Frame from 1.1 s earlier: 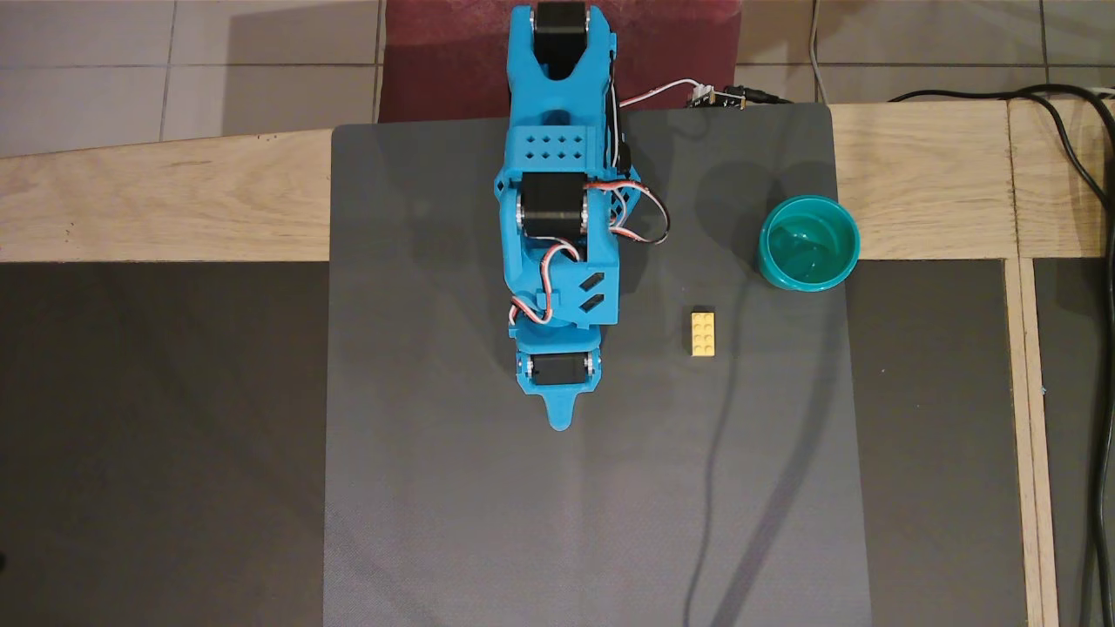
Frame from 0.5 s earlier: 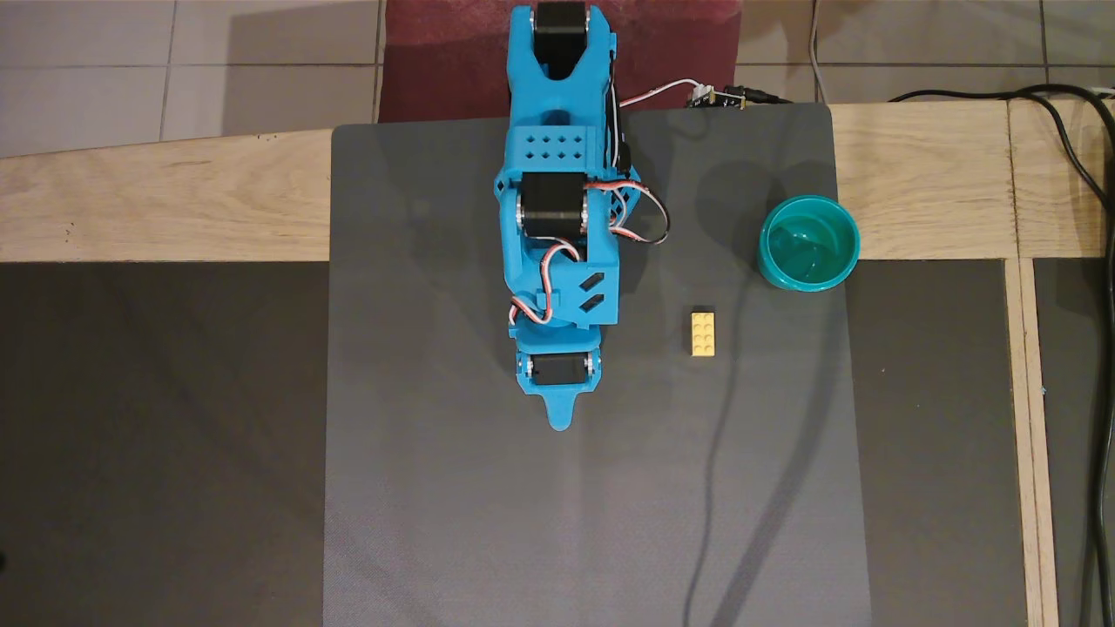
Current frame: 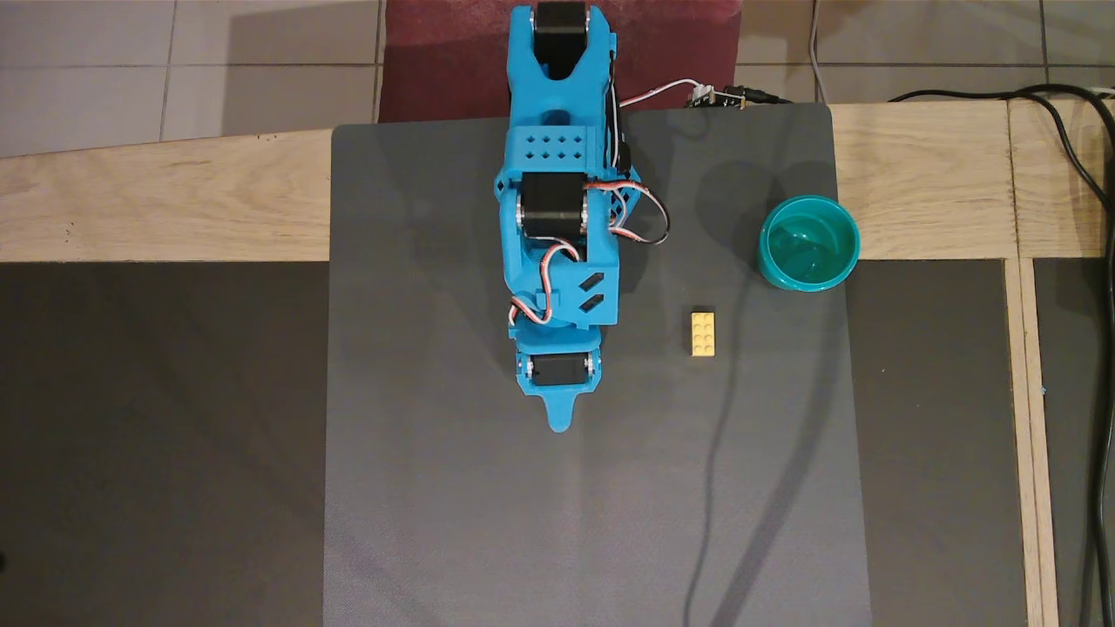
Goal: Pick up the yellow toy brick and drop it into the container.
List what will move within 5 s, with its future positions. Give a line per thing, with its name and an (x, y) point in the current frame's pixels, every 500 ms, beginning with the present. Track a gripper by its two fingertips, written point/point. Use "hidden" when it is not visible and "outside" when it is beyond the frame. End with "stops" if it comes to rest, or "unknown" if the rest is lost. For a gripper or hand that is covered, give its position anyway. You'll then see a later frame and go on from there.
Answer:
yellow toy brick: (702, 334) (702, 334) (702, 334) (702, 334) (702, 334) (736, 309) (771, 284) (805, 260) (826, 248) (821, 240) (796, 251)
blue robot gripper: (559, 430)/(559, 418) (632, 381)/(624, 378) (711, 319)/(678, 326) (723, 327)/(686, 331) (714, 329)/(688, 331) (749, 302)/(722, 308) (783, 276)/(756, 284) (817, 249)/(789, 261) (839, 238)/(811, 251) (842, 225)/(811, 241) (834, 266)/(796, 283)

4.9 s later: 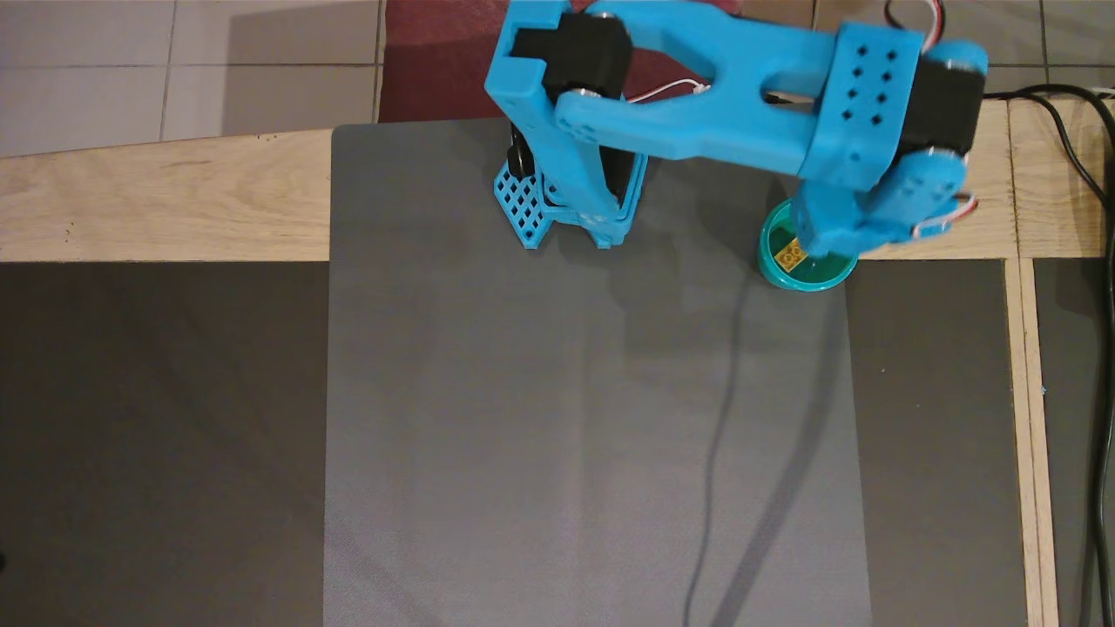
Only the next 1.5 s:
blue robot gripper: (852, 221)/(810, 244) (761, 448)/(740, 437) (614, 438)/(609, 427) (559, 435)/(559, 423)

